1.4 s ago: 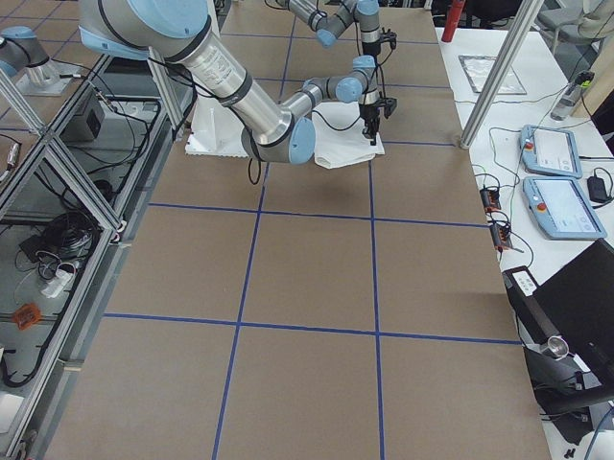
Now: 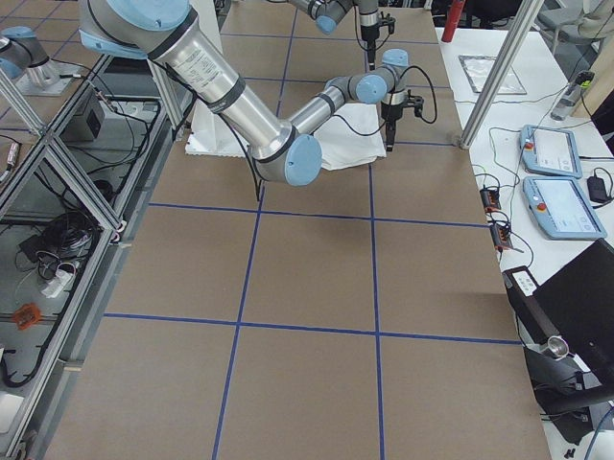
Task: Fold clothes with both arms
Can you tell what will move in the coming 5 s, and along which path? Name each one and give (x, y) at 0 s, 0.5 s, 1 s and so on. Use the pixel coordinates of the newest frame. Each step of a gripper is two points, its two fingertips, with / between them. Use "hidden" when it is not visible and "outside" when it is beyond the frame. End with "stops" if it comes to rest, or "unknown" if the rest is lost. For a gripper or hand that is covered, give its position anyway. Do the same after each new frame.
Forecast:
robot's left gripper: (373, 62)/(372, 71) (374, 30)/(369, 40) (366, 5)/(359, 14) (355, 3)/(350, 11) outside/(346, 1) outside stops
robot's right gripper: (389, 138)/(389, 152) (393, 163)/(400, 181) (373, 219)/(386, 243) (334, 276)/(342, 306) (315, 288)/(321, 320) (315, 288)/(320, 320) (316, 288)/(321, 320) (314, 289)/(319, 321) (313, 291)/(318, 323) stops

